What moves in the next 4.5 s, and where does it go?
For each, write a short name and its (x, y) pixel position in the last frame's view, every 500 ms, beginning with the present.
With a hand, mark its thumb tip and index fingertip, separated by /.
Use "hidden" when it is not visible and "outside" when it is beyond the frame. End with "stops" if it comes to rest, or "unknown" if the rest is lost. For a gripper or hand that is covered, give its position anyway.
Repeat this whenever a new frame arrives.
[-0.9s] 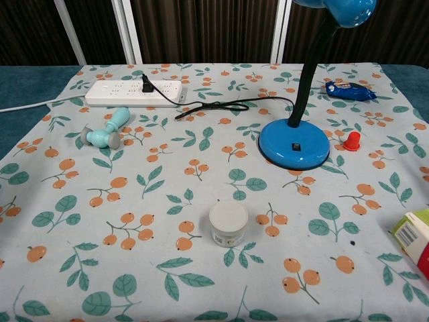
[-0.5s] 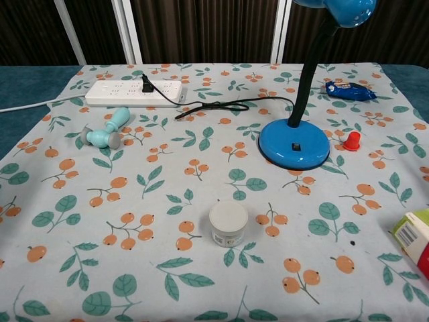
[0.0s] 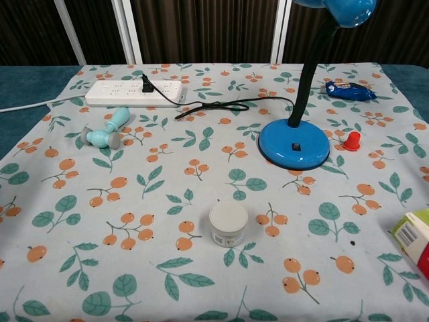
five-fingered robot hand: outside outside (414, 175)/(373, 121) (358, 181)/(323, 134) (338, 186)/(305, 142) (330, 187)/(297, 145) (328, 189)/(295, 147) (327, 185)/(294, 146) (369, 154)/(335, 101) outside

